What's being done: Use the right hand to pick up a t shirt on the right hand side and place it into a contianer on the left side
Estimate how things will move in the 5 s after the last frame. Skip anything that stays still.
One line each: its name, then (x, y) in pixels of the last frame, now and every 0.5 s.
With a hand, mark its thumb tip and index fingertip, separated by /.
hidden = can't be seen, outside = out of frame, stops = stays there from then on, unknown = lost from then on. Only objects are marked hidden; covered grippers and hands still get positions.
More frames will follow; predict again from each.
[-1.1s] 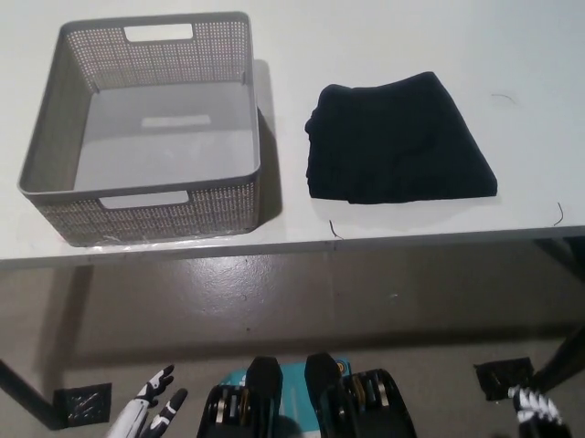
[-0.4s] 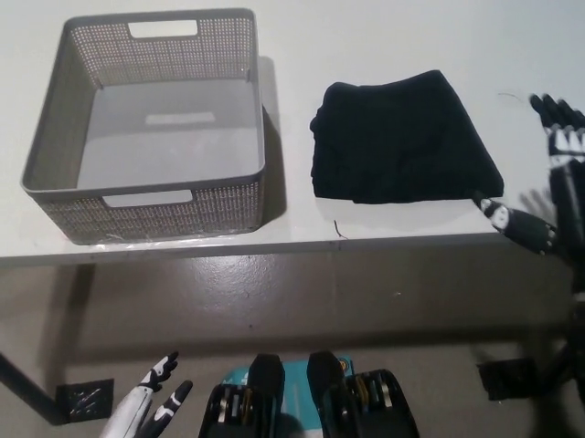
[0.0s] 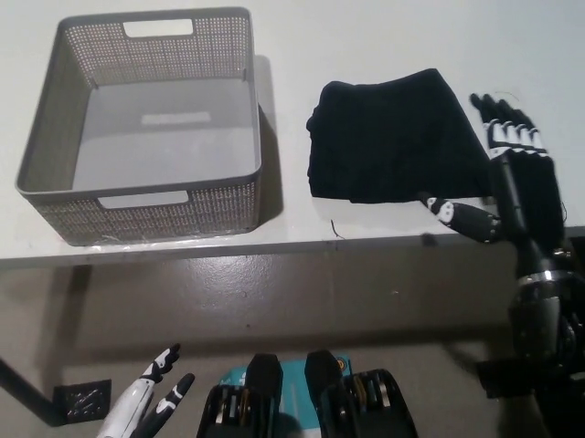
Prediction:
black t-shirt: (396, 141) (396, 141) (396, 141) (396, 141) (396, 141) (396, 141) (396, 141) (399, 140) (375, 70) (288, 18) (184, 69)
left hand: (192, 375)/(178, 345) (193, 375)/(179, 344) (194, 371)/(180, 340) (196, 366)/(182, 336) (199, 366)/(185, 334) (201, 365)/(188, 331) (202, 364)/(189, 330) (202, 364)/(189, 330) (204, 364)/(191, 329) (211, 364)/(198, 329) (231, 366)/(219, 330)
right hand: (420, 194)/(473, 97) (399, 200)/(442, 108) (402, 210)/(442, 125) (405, 214)/(448, 140) (395, 209)/(436, 143) (381, 199)/(414, 134) (382, 188)/(405, 132) (404, 166)/(425, 126) (394, 77)/(420, 57) (316, 0)/(335, 0) (209, 30)/(208, 10)

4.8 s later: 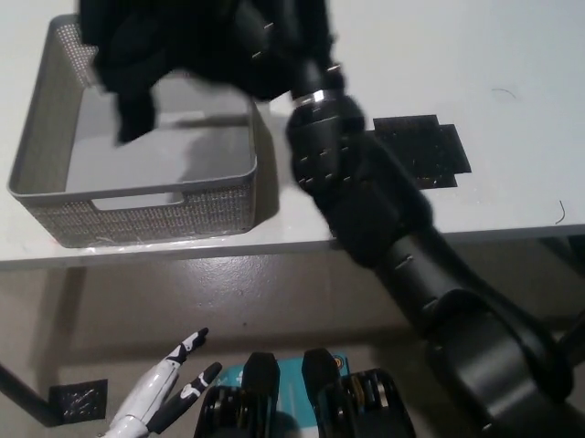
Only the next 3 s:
black t-shirt: (199, 41) (162, 111) (158, 124) stops
left hand: (219, 364)/(207, 329) (249, 369)/(239, 330) (255, 377)/(248, 338) (254, 378)/(247, 340) (251, 377)/(241, 341) (228, 386)/(216, 352) (213, 382)/(200, 351)
right hand: (229, 0)/(233, 0) (180, 75)/(170, 26) (147, 126)/(164, 62) (151, 108)/(174, 26) (233, 130)/(260, 33) (398, 310)/(420, 229) (474, 421)/(492, 360)

